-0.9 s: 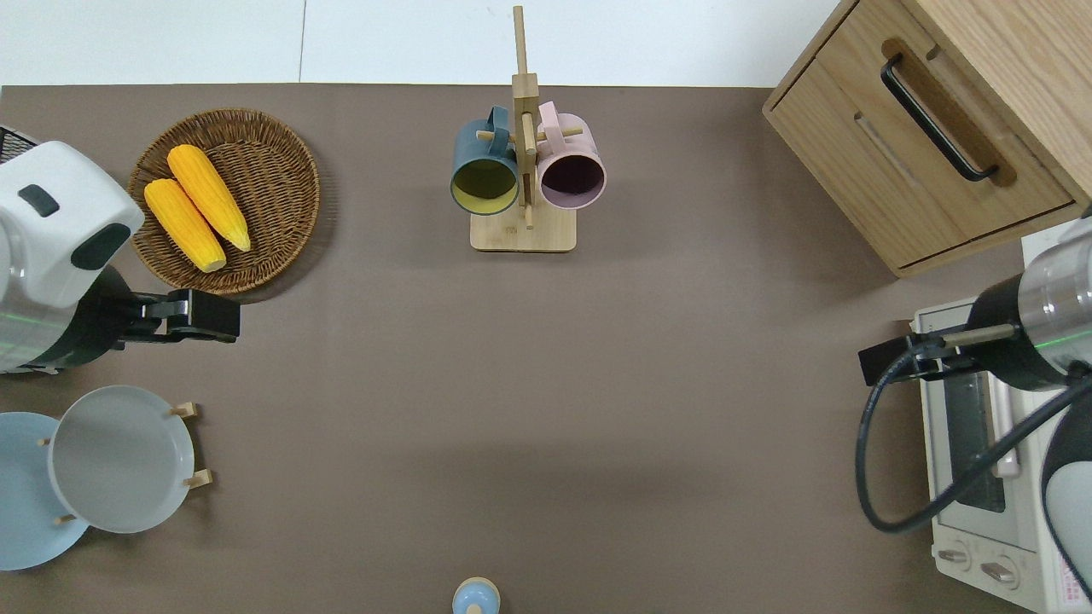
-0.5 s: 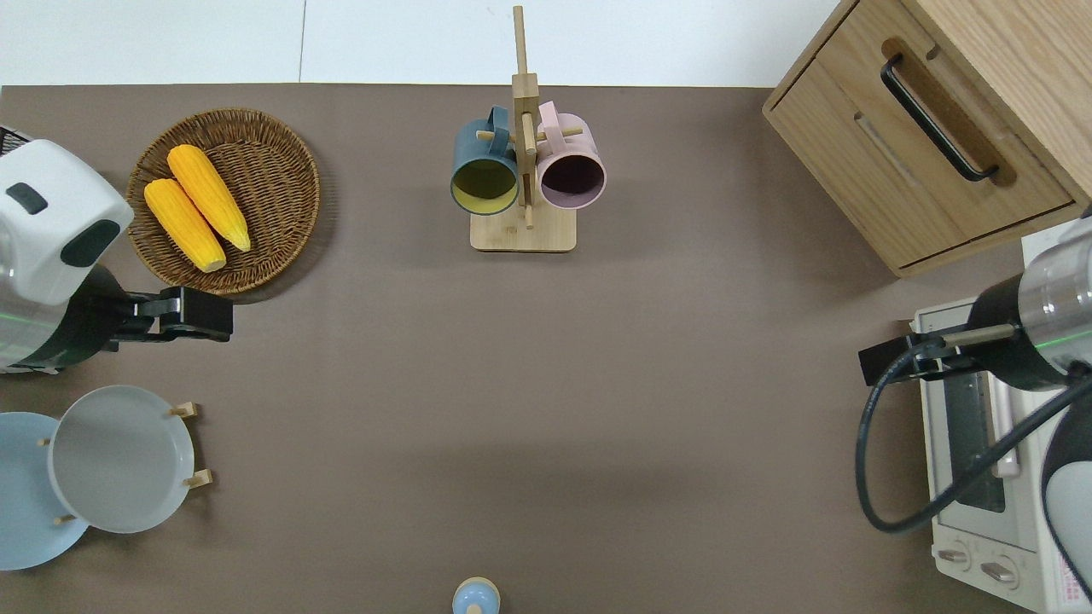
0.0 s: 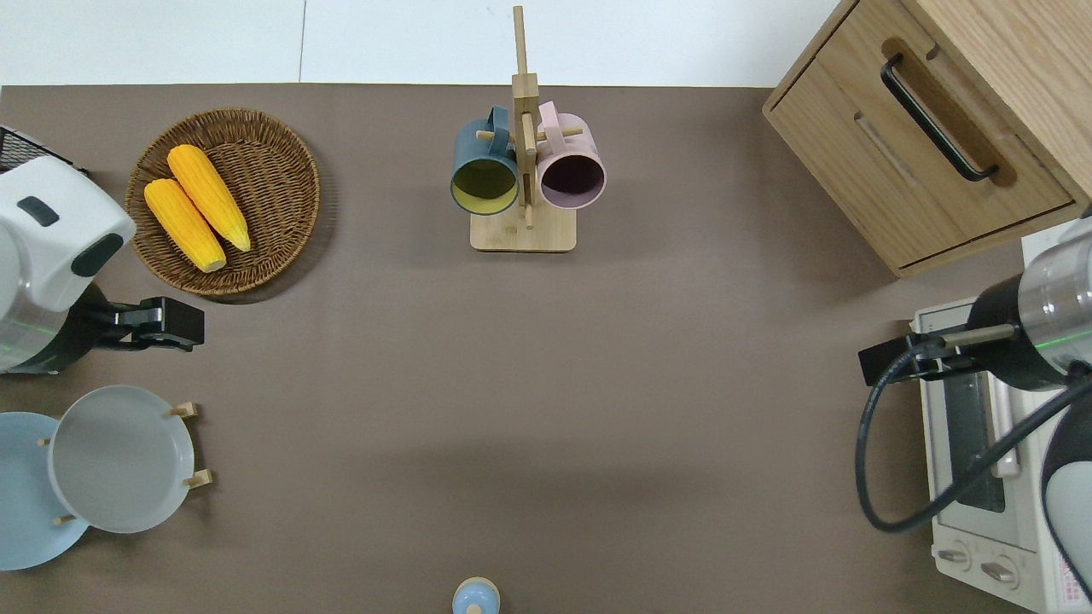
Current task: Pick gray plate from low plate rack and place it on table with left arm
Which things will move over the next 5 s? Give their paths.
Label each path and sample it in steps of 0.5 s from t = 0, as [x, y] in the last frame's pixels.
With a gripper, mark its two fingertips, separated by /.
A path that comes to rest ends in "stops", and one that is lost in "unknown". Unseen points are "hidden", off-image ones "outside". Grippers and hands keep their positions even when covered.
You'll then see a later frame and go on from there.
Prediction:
gray plate: [121, 459] [121, 459] [121, 459] [121, 459] [121, 459] [105, 451] [118, 443] [217, 434] [284, 430] [293, 435] [303, 441]
robot's left gripper: [187, 342]/[77, 352] [126, 385]/[10, 389] [101, 425]/outside [100, 440]/[2, 447] [95, 445]/[36, 448] [62, 438]/[48, 439] [54, 429]/[40, 430] [174, 419]/[163, 421] [244, 422]/[234, 423] [280, 424]/[229, 426] [261, 382]/[182, 385]

